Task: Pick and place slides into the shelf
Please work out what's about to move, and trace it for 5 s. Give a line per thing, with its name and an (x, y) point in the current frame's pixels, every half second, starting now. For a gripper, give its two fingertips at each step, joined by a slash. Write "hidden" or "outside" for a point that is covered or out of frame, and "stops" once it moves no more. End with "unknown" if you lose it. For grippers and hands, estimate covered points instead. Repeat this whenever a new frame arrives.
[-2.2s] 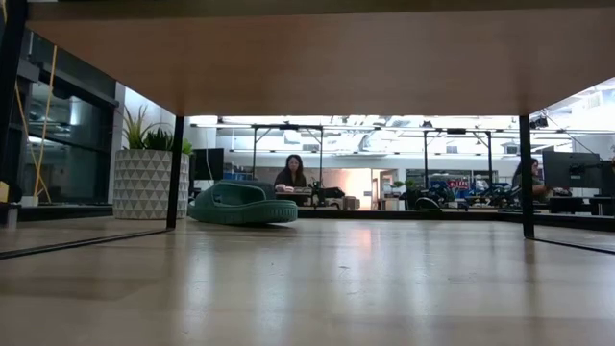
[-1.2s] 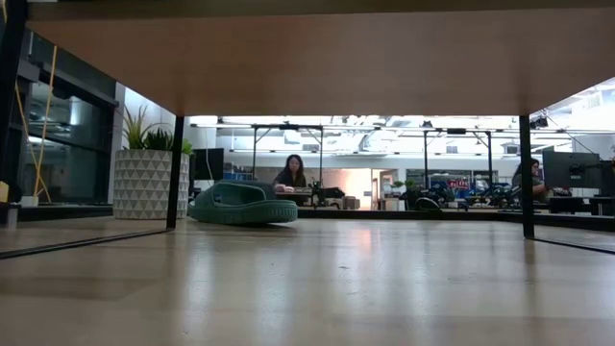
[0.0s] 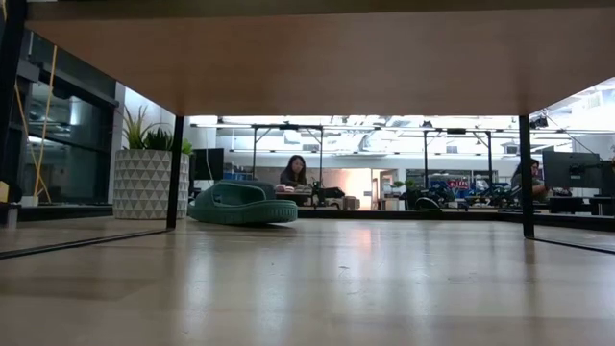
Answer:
black robot gripper: outside outside outside (266, 153)/(269, 151) (265, 171)/(268, 169) (241, 187)/(245, 185) (241, 189)/(245, 188) (242, 189)/(245, 189) (239, 191)/(243, 192) (231, 197)/(237, 196) (231, 191)/(237, 192)

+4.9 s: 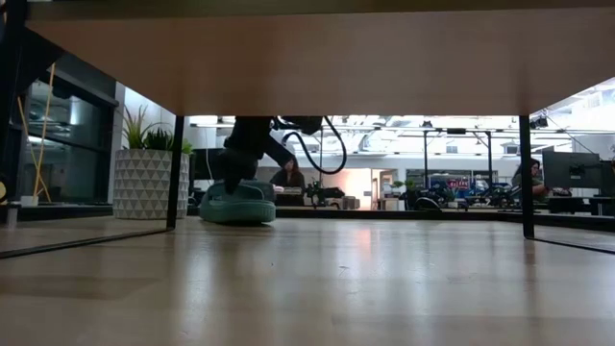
green slide sandal: (238, 203) (242, 189) (246, 175) (261, 139) (282, 97) hidden hidden hidden hidden hidden hidden
black robot gripper: (230, 194)/(235, 195) (236, 177)/(243, 178) (243, 160)/(250, 161) outside outside outside outside outside outside outside outside

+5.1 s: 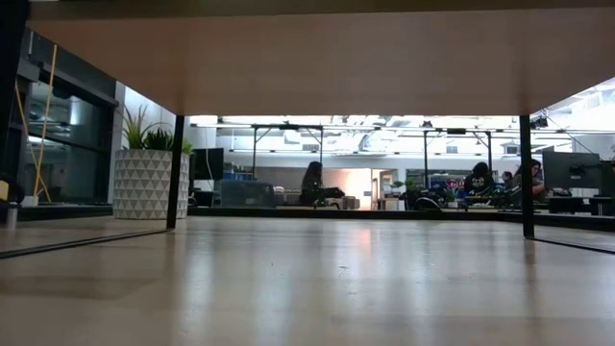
wooden shelf with black legs: (332, 71) (332, 71) (332, 72) (334, 74) (334, 74) (334, 74) (334, 74) (334, 74) (334, 74) (343, 73) (352, 72)

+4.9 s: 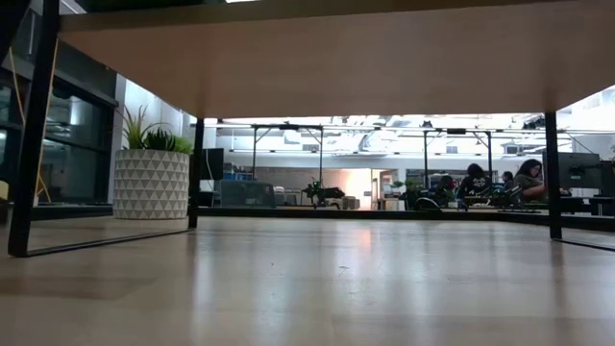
wooden shelf with black legs: (354, 72) (347, 73) (345, 73) (344, 73) (344, 73) (341, 73) (332, 74) (325, 75) stops

